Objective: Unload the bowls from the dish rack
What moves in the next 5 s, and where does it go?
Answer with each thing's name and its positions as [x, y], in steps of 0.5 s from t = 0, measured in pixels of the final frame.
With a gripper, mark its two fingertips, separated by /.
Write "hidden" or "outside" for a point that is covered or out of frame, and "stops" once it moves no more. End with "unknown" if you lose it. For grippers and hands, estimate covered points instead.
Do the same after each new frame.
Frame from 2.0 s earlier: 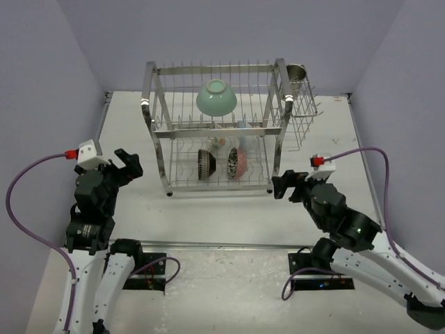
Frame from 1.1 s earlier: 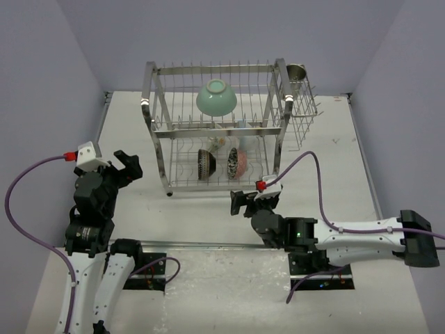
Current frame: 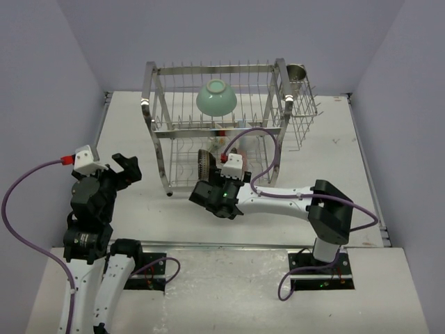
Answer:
pink bowl with black patterned interior: [237, 164] [237, 164] hidden hidden hidden [236, 157] [236, 157] [234, 155] [234, 158] [235, 172] [268, 176]
robot's left gripper: [109, 166]/[135, 157] [111, 166]/[136, 157] [112, 165]/[138, 158] [113, 165]/[139, 158] [115, 165]/[140, 157] [119, 163]/[144, 157] [123, 162]/[147, 156] [125, 162]/[149, 156] [125, 162]/[149, 156] [124, 163]/[148, 156] [120, 165]/[144, 156]
robot's right gripper: [222, 177]/[243, 181] [235, 175]/[255, 180] [230, 169]/[249, 173] [235, 164]/[248, 167] [243, 161]/[248, 162] [244, 160]/[248, 161] [245, 159]/[248, 161] [244, 158]/[247, 159] [247, 156]/[249, 157] [243, 169]/[247, 169] [276, 189]/[279, 190]

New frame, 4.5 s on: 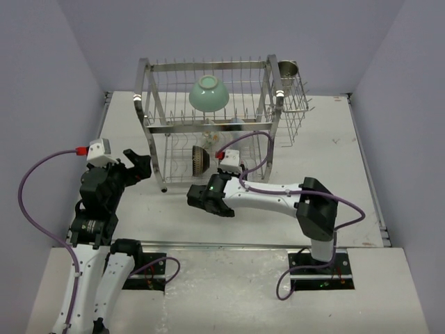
pink bowl with black patterned interior: [232, 171] [265, 176] [298, 180] [316, 171] [331, 153] [335, 143] [332, 142] stops
robot's left gripper: [124, 163]/[148, 156] [121, 165]/[145, 156] [113, 164]/[138, 154] [112, 164]/[137, 153] [114, 164]/[138, 153] [117, 165]/[141, 155] [118, 165]/[142, 155] [120, 166]/[144, 157] [120, 167]/[144, 157] [119, 167]/[144, 157] [129, 167]/[151, 162]
robot's right gripper: [245, 167]/[248, 168] [273, 188]/[276, 189] [321, 187]/[324, 189] [329, 173]/[333, 175] [344, 159]/[346, 162] [340, 148]/[341, 151] [335, 153]/[337, 156] [335, 148]/[338, 154] [331, 148]/[337, 157] [334, 149]/[342, 163] [340, 138]/[349, 153]

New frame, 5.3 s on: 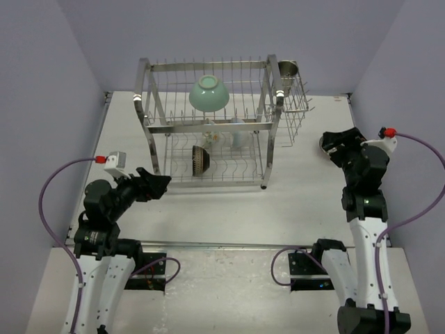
robot's left gripper: [151, 177]/[169, 177] [161, 175]/[176, 173] [162, 167]/[180, 166] [172, 168]/[189, 170] [182, 167]/[197, 172] [190, 169]/[205, 173] [194, 170]/[209, 174] [197, 164]/[211, 168] [199, 164]/[207, 166] [203, 162]/[206, 163] [200, 168]/[203, 169]
robot's right gripper: [326, 133]/[338, 145] [309, 145]/[324, 153] [298, 153]/[313, 157] [296, 156]/[312, 159] [295, 157]/[311, 159] [295, 158]/[311, 161] [295, 159]/[311, 161] [294, 161]/[310, 163] [293, 162]/[309, 164] stops

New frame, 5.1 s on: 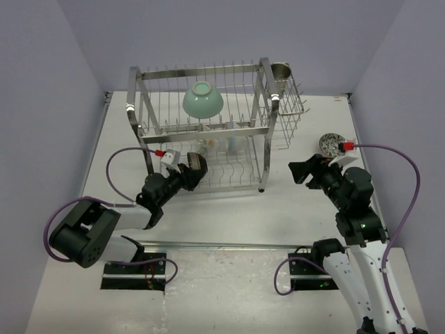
dark bowl with tan interior: [197, 166] [199, 163] [204, 160] [200, 157] [175, 166] [149, 176] [131, 179] [103, 184] [98, 190] stops
robot's left gripper: [201, 168]/[204, 169] [206, 165]/[207, 166] [210, 161]/[211, 162] [206, 160]/[207, 161] [188, 165]/[189, 165] [158, 170]/[160, 169] [140, 174]/[142, 173] [104, 174]/[105, 173] [109, 183]/[110, 182] [110, 186]/[111, 185] [105, 187]/[114, 180]

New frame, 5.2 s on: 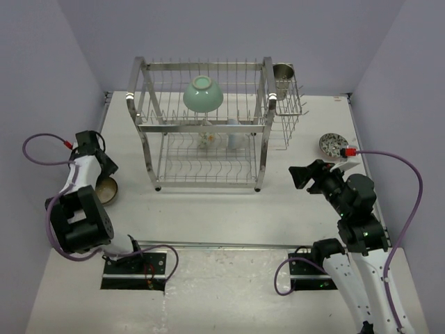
robot's left gripper: [101, 182]/[111, 174] [87, 157]/[102, 143] [140, 167]/[151, 163] [163, 172]/[172, 174] [196, 188]/[203, 192] [196, 173]/[206, 175] [194, 176]/[205, 180] [201, 154]/[214, 158] [199, 146]/[214, 149] [204, 136]/[219, 139] [201, 135]/[215, 137]

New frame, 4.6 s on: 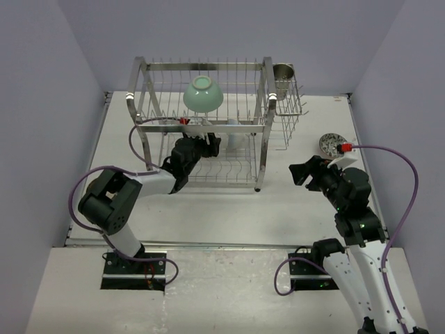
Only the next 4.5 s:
white floral bowl: [207, 135] [207, 135] [208, 134] [211, 134] [214, 137] [208, 143] [189, 152] [160, 168] [132, 177] hidden
robot's left gripper: [204, 135]/[219, 138] [201, 135]/[214, 137] [211, 133]/[213, 134] [216, 133]/[217, 133] [222, 140]/[222, 140] [214, 143]/[214, 143] [195, 158]/[195, 158] [166, 169]/[167, 169] [137, 176]/[138, 175] [117, 178]/[117, 178]

